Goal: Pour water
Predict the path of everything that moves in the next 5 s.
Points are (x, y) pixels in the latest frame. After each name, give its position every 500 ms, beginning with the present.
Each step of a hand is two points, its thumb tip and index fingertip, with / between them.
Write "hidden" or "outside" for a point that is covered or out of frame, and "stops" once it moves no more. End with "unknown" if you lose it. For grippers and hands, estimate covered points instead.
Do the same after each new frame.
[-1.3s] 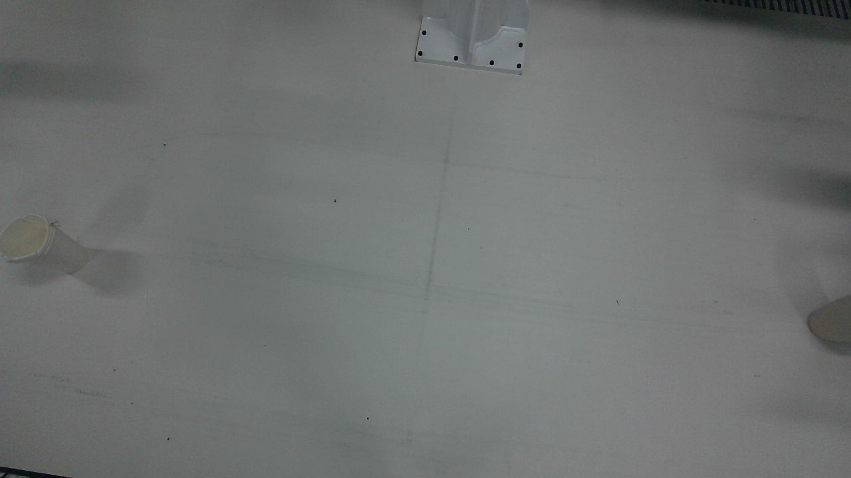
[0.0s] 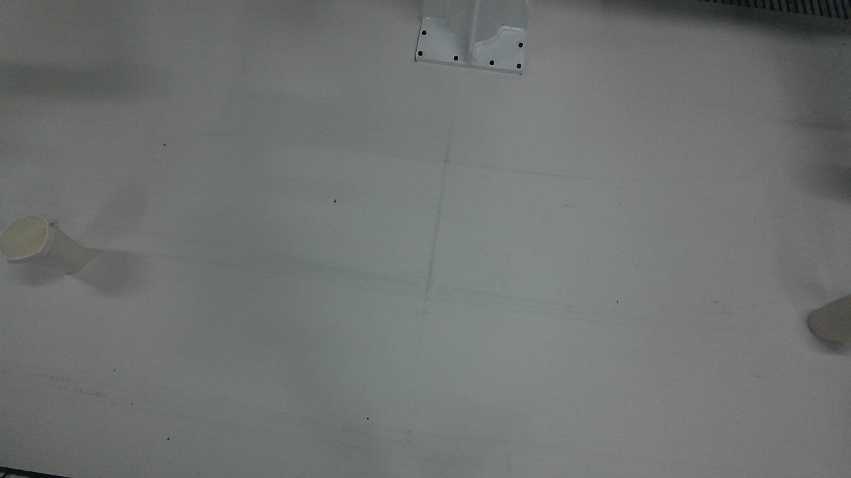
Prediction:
beige cup: (836, 320) (836, 320) (836, 320) (836, 320) (836, 320) (836, 320) (843, 324) (847, 329) (848, 336) (849, 342) (850, 347)
right robot hand: outside outside outside outside (837, 253)/(849, 317) (824, 272)/(832, 337) (823, 291)/(839, 341) (826, 303)/(843, 349) (832, 309)/(841, 365) (838, 314)/(838, 381) (842, 317)/(836, 392)

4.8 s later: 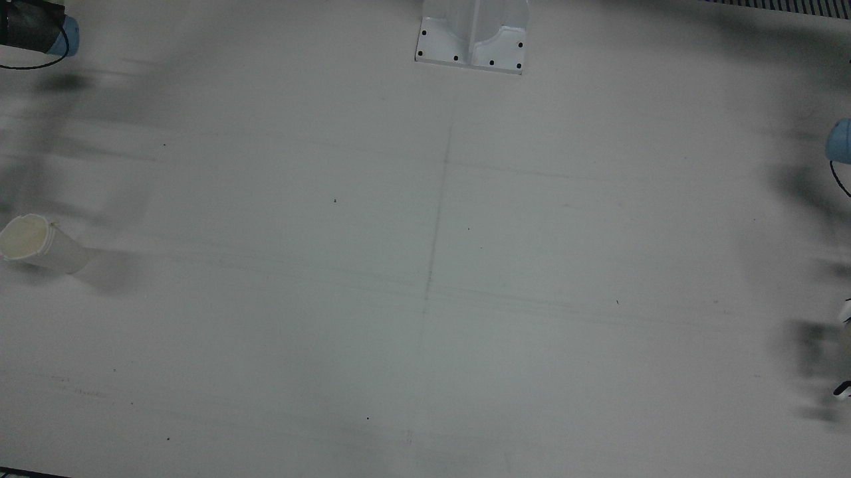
white translucent plastic cup: (44, 246) (44, 246) (50, 246) (63, 246) hidden hidden hidden hidden (260, 132) (386, 125) (377, 128)
beige cup: (850, 347) hidden hidden hidden hidden hidden (681, 264) (569, 224) (466, 189) (468, 209) (468, 214)
left robot hand: outside outside (56, 214)/(16, 262) (93, 236)/(49, 260) outside outside outside outside (281, 116)/(277, 142) (403, 103)/(429, 124) (394, 106)/(418, 128)
right robot hand: (842, 317)/(836, 392) outside outside outside outside outside (649, 251)/(649, 274) (560, 205)/(539, 233) (477, 164)/(437, 197) (473, 179)/(435, 217) (473, 183)/(435, 223)

